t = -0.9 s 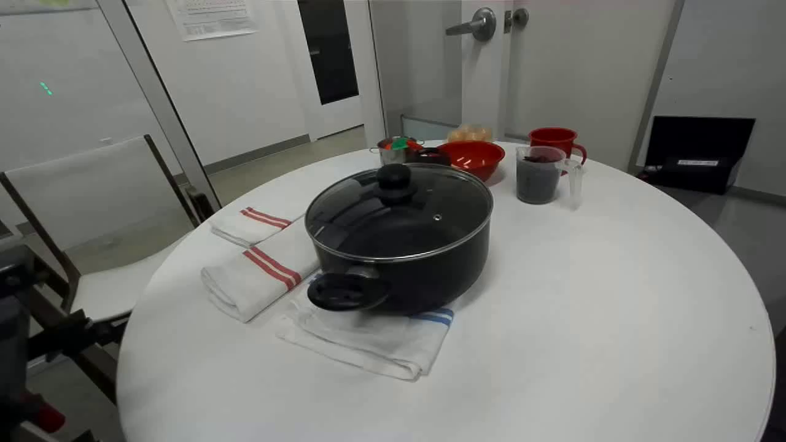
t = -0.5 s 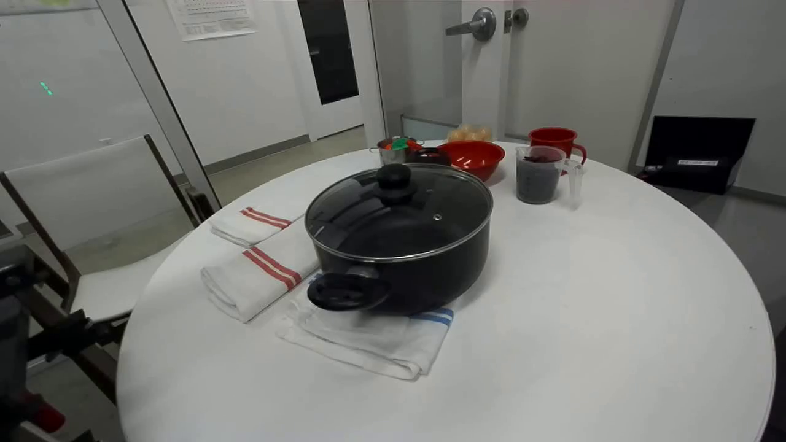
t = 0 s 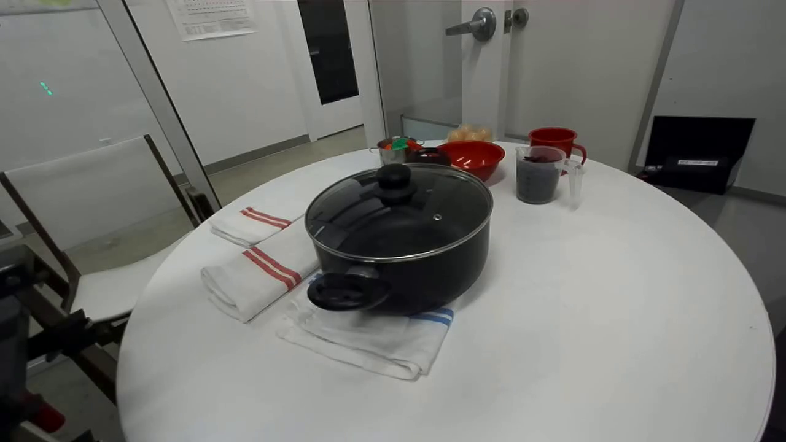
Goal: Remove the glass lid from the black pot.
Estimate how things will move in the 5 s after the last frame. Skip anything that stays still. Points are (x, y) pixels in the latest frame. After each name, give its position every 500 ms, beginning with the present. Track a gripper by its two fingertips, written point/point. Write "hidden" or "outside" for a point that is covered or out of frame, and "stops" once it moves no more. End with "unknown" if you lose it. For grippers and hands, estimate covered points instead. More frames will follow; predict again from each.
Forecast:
gripper: outside outside (415, 30)/(315, 35) (442, 111)/(362, 107) (434, 152)/(364, 145) (422, 177)/(356, 167) (423, 182)/(356, 171) (427, 183)/(360, 175) (418, 188)/(373, 183) (413, 183)/(378, 180) (415, 177)/(380, 174)

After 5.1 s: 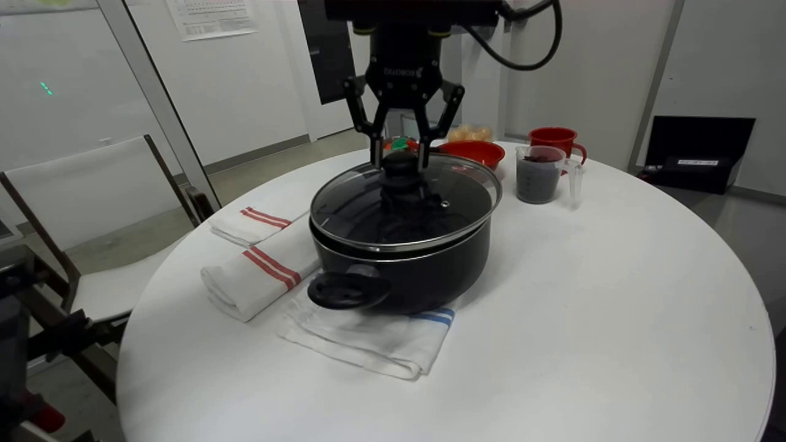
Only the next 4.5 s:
glass lid with black knob: (407, 200) (424, 151) (408, 113) (370, 102) (339, 122) (312, 144) (315, 166) (325, 186) (328, 197) (326, 203)
gripper: (417, 173)/(382, 170) (434, 116)/(395, 118) (416, 83)/(381, 87) (381, 76)/(352, 78) (351, 103)/(326, 102) (324, 127)/(303, 127) (322, 150)/(303, 151) (337, 165)/(320, 170) (335, 183)/(318, 187) (336, 181)/(316, 187)

